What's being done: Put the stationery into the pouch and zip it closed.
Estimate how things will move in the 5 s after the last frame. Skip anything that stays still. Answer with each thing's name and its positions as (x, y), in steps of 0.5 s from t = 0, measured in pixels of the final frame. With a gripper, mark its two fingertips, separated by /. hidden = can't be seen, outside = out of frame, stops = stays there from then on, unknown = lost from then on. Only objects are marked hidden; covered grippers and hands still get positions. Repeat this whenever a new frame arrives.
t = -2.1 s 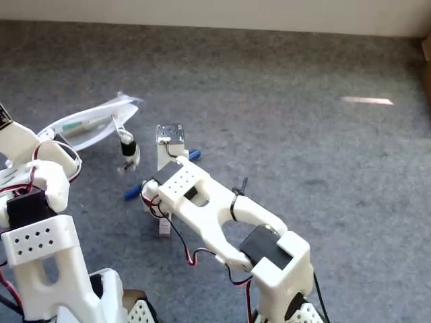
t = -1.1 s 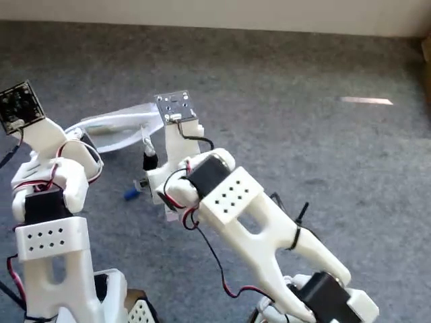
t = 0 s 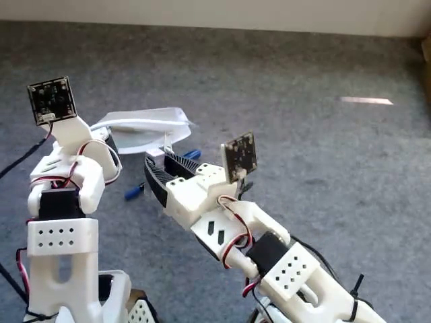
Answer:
translucent white zip pouch: (139, 131) (139, 131) (139, 131) (140, 131) (141, 133) (142, 133) (142, 132) (139, 131) (95, 125) (75, 126) (71, 126)
small white eraser: (160, 170) (159, 151) (163, 136) (157, 132) (149, 135) (140, 135) (130, 132) (128, 131) (86, 130) (66, 135) (62, 137)
left gripper: (102, 136)/(106, 138) (102, 136)/(106, 138) (102, 136)/(106, 138) (102, 136)/(106, 138) (102, 136)/(106, 138) (103, 137)/(107, 139) (104, 137)/(108, 139) (100, 136)/(104, 138) (55, 142)/(59, 144) (37, 146)/(41, 148) (33, 147)/(37, 149)
right gripper: (146, 155)/(165, 151) (146, 143)/(165, 136) (152, 129)/(169, 121) (145, 126)/(160, 118) (138, 131)/(152, 121) (134, 136)/(148, 123) (137, 141)/(152, 124) (162, 139)/(178, 127) (178, 139)/(195, 135) (177, 150)/(194, 143) (181, 155)/(198, 157)

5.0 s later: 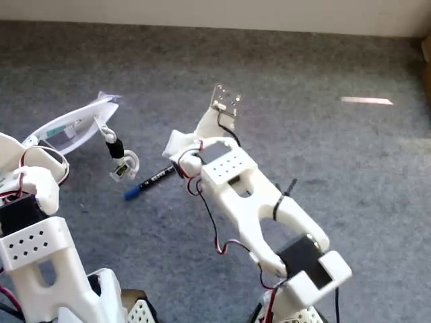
translucent white zip pouch: (71, 126) (71, 126) (71, 126) (71, 126) (71, 126) (91, 126) (143, 131) (148, 130) (149, 130) (150, 135) (150, 138)
small white eraser: (62, 137) (62, 137) (62, 137) (62, 137) (62, 137) (78, 133) (126, 130) (132, 129) (135, 129) (136, 134) (137, 137)
blue-capped black marker: (162, 175) (162, 175) (164, 175) (167, 174) (167, 175) (176, 170) (184, 154) (188, 147) (196, 142) (214, 149) (221, 155)
left gripper: (33, 147)/(37, 149) (33, 147)/(37, 149) (33, 147)/(37, 149) (33, 147)/(37, 149) (33, 147)/(37, 149) (52, 142)/(56, 144) (105, 137)/(109, 139) (109, 136)/(113, 138) stops
right gripper: (181, 155)/(198, 156) (181, 153)/(198, 161) (184, 152)/(198, 162) (190, 153)/(199, 162) (192, 155)/(199, 163) (195, 143)/(202, 150) (200, 126)/(209, 132) (202, 117)/(211, 122) (206, 109)/(216, 114) (220, 109)/(232, 113) (226, 109)/(242, 110)

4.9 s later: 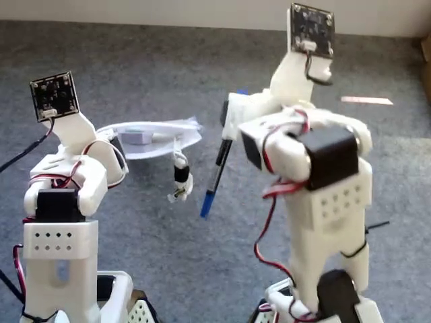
blue-capped black marker: (223, 154) (212, 159) (211, 135) (215, 139) (194, 143) (173, 146) (152, 150) (153, 143) stops
right gripper: (227, 108)/(242, 110) (220, 116)/(238, 115) (233, 116)/(255, 114) (245, 135)/(261, 128) (216, 141)/(231, 133) (187, 147)/(200, 137) (158, 153)/(169, 142) (158, 157)/(175, 139) (160, 153)/(179, 136) (156, 147)/(174, 134) (155, 144)/(174, 131)

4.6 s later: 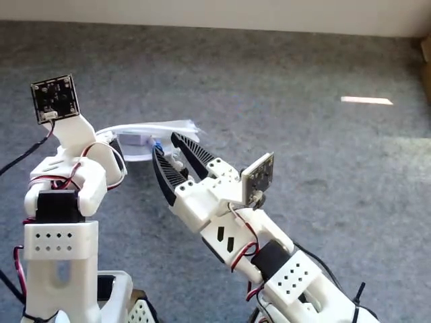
translucent white zip pouch: (150, 139) (150, 139) (150, 139) (164, 144) stops
small white eraser: (134, 139) (134, 139) (134, 139) (147, 141) stops
blue-capped black marker: (152, 141) (151, 141) (150, 141) (163, 153) (163, 152) (162, 153) (160, 153) (158, 153) stops
left gripper: (109, 139)/(113, 141) (109, 139)/(113, 141) (109, 139)/(113, 141) (125, 143)/(129, 145) stops
right gripper: (155, 146)/(173, 133) (156, 144)/(175, 130) (156, 142)/(176, 127) (173, 133)/(194, 119) (161, 157)/(182, 138) (149, 166)/(168, 148) (150, 161)/(164, 147) (149, 162)/(161, 149) (147, 164)/(162, 149) (153, 160)/(164, 148) (158, 156)/(167, 147)

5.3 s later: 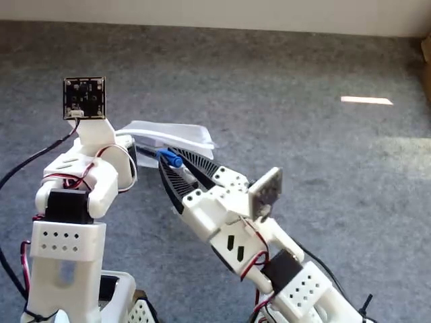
translucent white zip pouch: (166, 144) (165, 144) (164, 144) (164, 144) (164, 144) (164, 144) (164, 144) (164, 144) (166, 144) (174, 142) (211, 130)
blue-capped black marker: (155, 154) (153, 143) (156, 143) (156, 143) (156, 143) (156, 143) (156, 143) (157, 143) (159, 147) (172, 149) (210, 145)
left gripper: (126, 143)/(130, 145) (126, 144)/(130, 146) (125, 143)/(129, 145) (125, 143)/(129, 145) (125, 143)/(129, 145) (125, 143)/(129, 145) (125, 143)/(129, 145) (125, 143)/(129, 145) (125, 140)/(129, 142) (143, 135)/(147, 137) (213, 123)/(219, 126)
right gripper: (160, 156)/(169, 148) (165, 151)/(187, 135) (191, 147)/(216, 133) (187, 182)/(209, 167) (179, 191)/(200, 177) (175, 189)/(195, 175) (174, 188)/(193, 175) (174, 188)/(187, 179) (177, 197)/(188, 189) (185, 206)/(194, 198) (194, 210)/(203, 203)

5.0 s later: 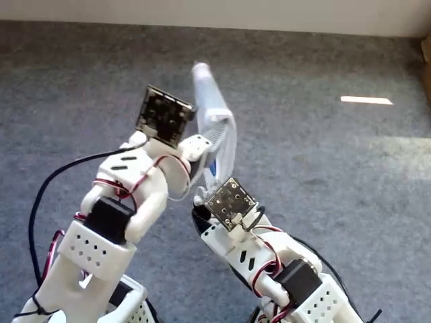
translucent white zip pouch: (215, 129) (240, 150) (260, 150) (270, 147) (272, 150) (273, 152) (274, 154) (273, 150) (268, 142) (256, 133) (238, 129)
small white eraser: hidden (265, 138) (269, 133) (272, 132) (274, 134) (274, 136) (273, 137) (272, 135) (264, 131) hidden hidden
blue-capped black marker: (212, 145) (240, 159) (257, 156) (263, 154) (264, 157) (265, 158) (269, 158) (274, 153) (270, 144) (253, 137) (230, 138)
left gripper: (218, 122)/(225, 125) (189, 116)/(223, 120) (168, 128)/(204, 145) (195, 157)/(216, 185) (225, 164)/(237, 190) (237, 159)/(247, 183) (250, 166)/(255, 187) (256, 172)/(257, 188) (253, 162)/(253, 179) (236, 151)/(237, 167) (212, 150)/(217, 164)
right gripper: (194, 210)/(203, 203) (200, 206)/(210, 199) (220, 186)/(234, 180) (238, 186)/(254, 177) (243, 195)/(260, 183) (246, 197)/(263, 184) (249, 197)/(266, 186) (258, 188)/(275, 181) (276, 167)/(293, 163) (305, 143)/(316, 141) (290, 151)/(311, 147)

